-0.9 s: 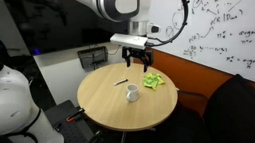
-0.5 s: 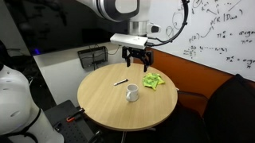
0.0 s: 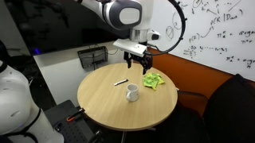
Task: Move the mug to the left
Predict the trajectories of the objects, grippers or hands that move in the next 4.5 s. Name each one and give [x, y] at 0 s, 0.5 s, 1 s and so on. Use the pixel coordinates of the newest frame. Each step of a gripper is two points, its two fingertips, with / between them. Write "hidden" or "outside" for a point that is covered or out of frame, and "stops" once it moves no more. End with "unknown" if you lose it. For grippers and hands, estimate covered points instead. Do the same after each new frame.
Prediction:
white mug: [132, 93] [132, 93] [132, 93] [132, 93] [133, 92] [131, 91] [124, 90] [116, 89] stops
gripper: [144, 74]/[130, 68] [137, 84]/[126, 78] [141, 90]/[131, 85] [143, 92]/[135, 89] [140, 93]/[138, 92] [140, 90]/[139, 90] [130, 90]/[129, 90] [121, 88]/[120, 87] [121, 88]/[120, 88] [123, 85]/[117, 84]

